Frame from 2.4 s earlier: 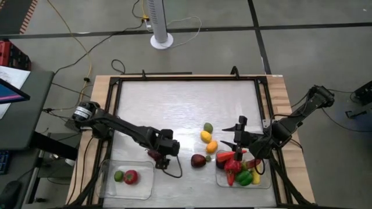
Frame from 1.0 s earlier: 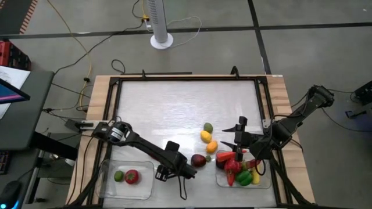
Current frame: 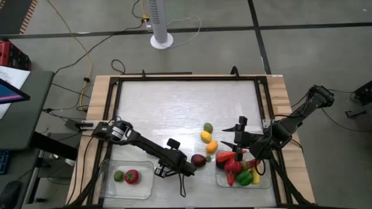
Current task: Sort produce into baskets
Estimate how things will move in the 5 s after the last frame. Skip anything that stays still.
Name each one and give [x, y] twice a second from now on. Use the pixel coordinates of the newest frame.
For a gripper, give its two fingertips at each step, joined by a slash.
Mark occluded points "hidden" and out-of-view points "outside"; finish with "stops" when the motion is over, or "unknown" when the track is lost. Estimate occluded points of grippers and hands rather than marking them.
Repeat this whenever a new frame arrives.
purple sweet potato: [158, 155] hidden hidden hidden [218, 127] [218, 126] [219, 126] [223, 130] [232, 144] [244, 158] [251, 160]
robot's left gripper: [165, 155]/[165, 157] [181, 137]/[180, 139] [203, 127]/[203, 129] [222, 121]/[221, 124] [224, 125]/[223, 127] [224, 126]/[224, 128] [224, 125]/[223, 127] [220, 117]/[219, 129] [204, 126]/[203, 136] [201, 123]/[201, 132] [195, 116]/[195, 125]
robot's right gripper: [221, 141]/[223, 130] [223, 140]/[225, 129] [218, 133]/[221, 123] [216, 130]/[219, 119] [214, 133]/[216, 123] [214, 130]/[217, 120] [215, 126]/[218, 119] [216, 126]/[218, 120] [228, 145]/[227, 140] [243, 168]/[242, 163] [257, 166]/[258, 161]

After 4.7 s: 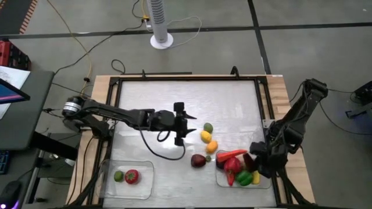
green avocado: [208, 128] [208, 128] [208, 128] [208, 128] [208, 128] [208, 127] [208, 127] [208, 127] [209, 128] [205, 131] [199, 133]
robot's left gripper: [196, 118]/[197, 128] [195, 115]/[195, 124] [194, 116]/[195, 126] [194, 122]/[194, 131] [190, 126]/[191, 135] [185, 130]/[186, 138] [184, 129]/[185, 138] [184, 129]/[185, 138] [184, 129]/[185, 138] [184, 130]/[185, 139] [187, 132]/[188, 141]
robot's right gripper: [251, 170]/[251, 166] [257, 164]/[258, 160] [260, 170]/[263, 159] [228, 136]/[232, 125] [206, 135]/[208, 124] [205, 130]/[208, 120] [207, 130]/[210, 121] [208, 130]/[210, 123] [209, 129]/[210, 123] [205, 133]/[206, 126] [198, 139]/[197, 131]

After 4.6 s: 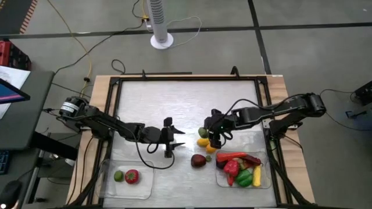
green avocado: [203, 132] [197, 133] [191, 139] [184, 155] [176, 160] hidden hidden hidden hidden hidden [142, 172]
robot's left gripper: [185, 134]/[185, 142] [188, 131]/[189, 141] [190, 127]/[191, 136] [186, 130]/[186, 136] [180, 148]/[178, 161] [178, 153]/[173, 165] [176, 155]/[173, 163] [175, 154]/[173, 159] [154, 160]/[153, 167] [140, 164]/[142, 175] [179, 151]/[180, 163]
robot's right gripper: [204, 135]/[204, 128] [196, 140]/[196, 132] [193, 138]/[193, 130] [198, 135]/[198, 127] [205, 129]/[206, 121] [206, 131]/[206, 123] [206, 131]/[206, 123] [207, 131]/[208, 123] [211, 130]/[212, 123] [217, 127]/[218, 119] [217, 127]/[217, 119]

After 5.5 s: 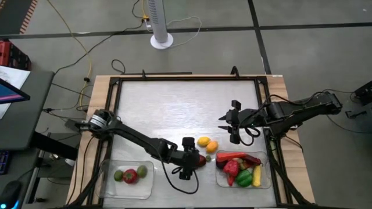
dark red apple: [198, 161] hidden hidden hidden hidden [146, 171] stops
yellow lemon: [203, 142] [203, 142] [203, 142] [203, 142] [203, 142] [203, 142] [203, 142] [203, 143] [195, 147] [174, 157] [153, 167]
robot's left gripper: [199, 151]/[198, 167] [201, 151]/[199, 166] [190, 150]/[189, 159] [157, 161]/[157, 173] [142, 159]/[146, 174] [170, 139]/[174, 155] [197, 136]/[198, 150] [204, 135]/[205, 149] [203, 139]/[203, 147] [191, 141]/[191, 147] [155, 164]/[155, 172]
robot's right gripper: [218, 127]/[219, 120] [219, 127]/[219, 120] [219, 126]/[220, 119] [219, 126]/[220, 119] [219, 126]/[220, 119] [219, 127]/[220, 120] [227, 126]/[228, 119] stops

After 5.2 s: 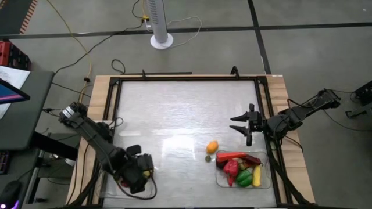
yellow lemon: [145, 171] hidden [121, 170] stops
robot's left gripper: [146, 166]/[147, 174] [143, 157]/[146, 169] [175, 144]/[178, 156] [187, 141]/[189, 152] [195, 147]/[196, 159] [207, 153]/[207, 165] [208, 152]/[208, 164] [208, 153]/[209, 161] [209, 156]/[209, 159] [196, 160]/[196, 163] [158, 168]/[158, 172]

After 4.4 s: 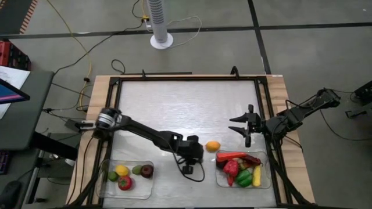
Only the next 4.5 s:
orange mango: [213, 146] [213, 146] [213, 146] [213, 146] [213, 146] [213, 146] [211, 146] [195, 154] [164, 168] [150, 168]
robot's left gripper: [201, 158]/[201, 161] [165, 167]/[164, 170] [147, 168]/[148, 174] [164, 150]/[166, 159] [196, 141]/[197, 150] [211, 136]/[211, 152] [214, 141]/[213, 151] [199, 149]/[198, 157] [168, 166]/[167, 175] [142, 164]/[143, 173]

